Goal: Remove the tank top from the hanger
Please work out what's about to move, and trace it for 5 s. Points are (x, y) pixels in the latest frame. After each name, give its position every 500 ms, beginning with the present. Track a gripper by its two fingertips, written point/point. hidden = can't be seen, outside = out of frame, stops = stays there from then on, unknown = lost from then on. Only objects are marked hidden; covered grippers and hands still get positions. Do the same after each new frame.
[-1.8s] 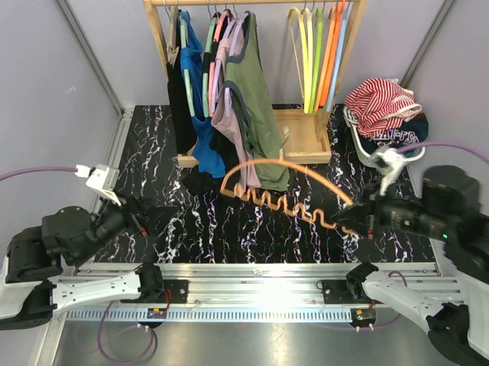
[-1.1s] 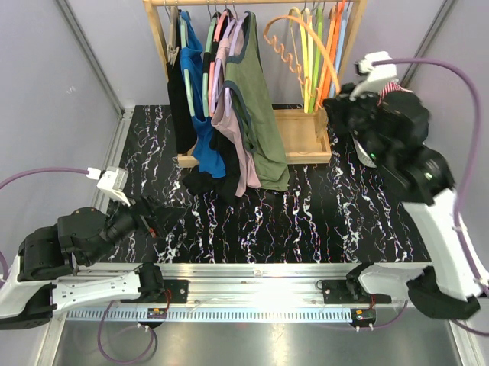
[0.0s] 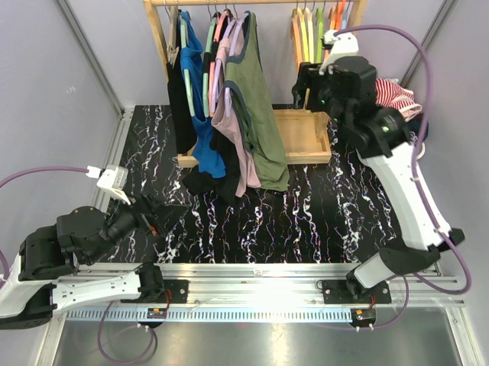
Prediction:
orange wavy hanger: (298, 54) (286, 59) (286, 58) (288, 58) stops
lilac wavy hanger: (236, 63) (236, 63) (236, 63) (237, 62) (237, 62) (239, 60) (251, 59) (251, 58) (252, 57) (259, 61) (267, 62)
olive green tank top: (258, 111) (258, 111) (258, 111) (259, 110) (259, 110) (260, 109) (267, 109) (267, 110) (267, 110) (267, 111) (271, 112)
robot's left gripper: (163, 202)/(187, 207) (165, 199)/(189, 205) (164, 197)/(187, 203) (158, 198)/(180, 203) (152, 199)/(173, 204) (153, 201)/(173, 205) (154, 201)/(175, 206) (153, 202)/(172, 206) (151, 203)/(169, 207) (148, 203)/(166, 207) (152, 199)/(172, 205)
robot's right gripper: (295, 89)/(321, 87) (285, 106)/(303, 98) (228, 95)/(251, 94) (225, 81)/(249, 81) (227, 82)/(251, 83) (226, 84)/(248, 84) (250, 87)/(264, 87) (265, 93)/(283, 89) (263, 95)/(267, 94) (275, 84)/(280, 83) (285, 83)/(290, 83)

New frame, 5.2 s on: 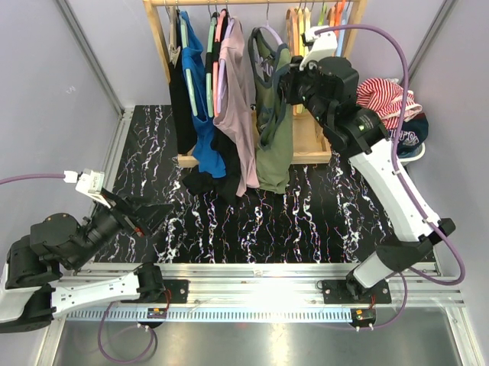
lilac wavy hanger: (270, 63) (267, 62) (270, 59) (282, 57) (304, 117) (312, 198) (315, 213) (314, 215) (317, 211) (326, 203) (311, 213)
olive green tank top: (273, 113) (270, 113) (270, 108) (278, 106) (297, 145) (309, 218) (311, 226) (311, 226) (309, 225) (313, 224) (307, 226)
robot's left gripper: (152, 199)/(173, 205) (151, 198)/(172, 204) (156, 196)/(178, 202) (159, 193)/(183, 200) (179, 176)/(206, 185) (243, 173)/(272, 187) (256, 200)/(277, 207) (261, 207)/(261, 207) (246, 202)/(246, 202) (273, 234)/(273, 234) (249, 209)/(272, 228)
robot's right gripper: (282, 77)/(286, 76) (275, 89)/(279, 88) (279, 71)/(283, 70) (290, 70)/(294, 70) (345, 154)/(349, 153) (345, 226)/(347, 224) (348, 234)/(351, 233) (349, 235)/(351, 234) (359, 234)/(362, 233) (367, 225)/(370, 224) (336, 227)/(338, 227)

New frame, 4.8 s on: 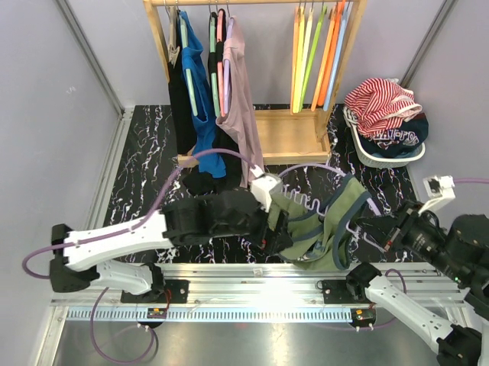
lilac wavy hanger: (329, 197) (279, 236) (254, 222) (254, 190) (259, 186) (253, 213) (220, 224) (175, 197) (160, 183) (159, 180) (158, 179)
olive green tank top: (317, 225) (289, 226) (270, 221) (271, 193) (270, 189) (296, 212) (315, 237) (274, 218) (270, 227) (277, 242) (275, 247)
robot's left gripper: (270, 226)/(293, 243) (239, 212)/(260, 234) (223, 229)/(224, 229) (219, 204)/(219, 205) (228, 199)/(228, 199) (214, 223)/(214, 223) (195, 249)/(195, 249) (173, 217)/(173, 217) (162, 209)/(162, 209) (165, 206)/(165, 206) (163, 204)/(164, 204)
robot's right gripper: (357, 220)/(360, 220) (316, 249)/(317, 248) (306, 234)/(320, 229) (292, 218)/(309, 216) (279, 208)/(287, 205) (308, 201)/(308, 201) (335, 186)/(335, 186) (262, 173)/(262, 173) (307, 200)/(307, 200) (265, 245)/(290, 235) (267, 242)/(292, 235)

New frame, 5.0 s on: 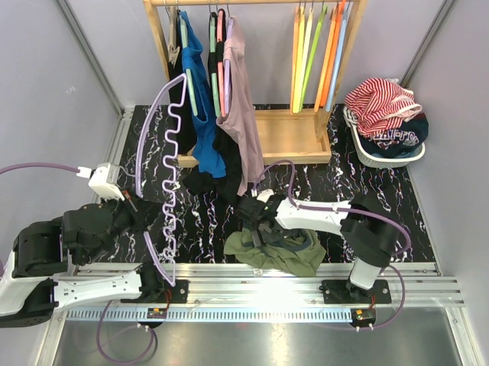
lilac wavy hanger: (159, 179) (150, 179) (147, 180) (156, 185) (156, 190) (156, 188) (195, 198) (214, 226) (221, 249) (226, 256) (230, 240)
olive green tank top: (275, 247) (274, 246) (328, 175) (390, 55) (385, 87) (384, 96) (387, 96) stops
robot's left gripper: (163, 204)/(164, 204) (157, 205)/(157, 205) (157, 205)/(157, 205) (167, 209)/(168, 209) (165, 213)/(165, 213) (166, 210)/(167, 210) (180, 209)/(180, 209) (195, 237)/(195, 237) (195, 252)/(195, 252) (197, 255)/(197, 256) (182, 221)/(205, 244)
robot's right gripper: (267, 242)/(292, 235) (274, 241)/(277, 241) (332, 172)/(335, 173) (391, 52)/(394, 55) (381, 103)/(383, 105) (386, 81)/(404, 99) (410, 73)/(434, 96) (296, 177)/(302, 180) (291, 248)/(290, 247) (292, 256)/(292, 256) (295, 257)/(295, 256)

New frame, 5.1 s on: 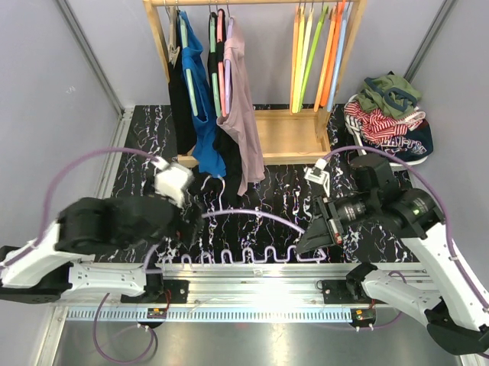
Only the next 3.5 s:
lilac wavy hanger: (231, 236) (252, 177) (278, 118) (297, 66) (286, 51) (281, 60) stops
robot's left gripper: (173, 205)/(202, 221) (141, 194)/(157, 195) (148, 193)/(163, 194) (151, 194)/(166, 195) (153, 195)/(169, 196) (157, 197)/(174, 198) (182, 203)/(199, 206) (206, 205)/(228, 211)
robot's right gripper: (297, 251)/(297, 250) (313, 244)/(314, 242) (374, 179)/(377, 177) (311, 119)/(314, 118) (294, 80)/(298, 80) (277, 105)/(309, 103) (310, 193)/(333, 186) (345, 205)/(363, 201)

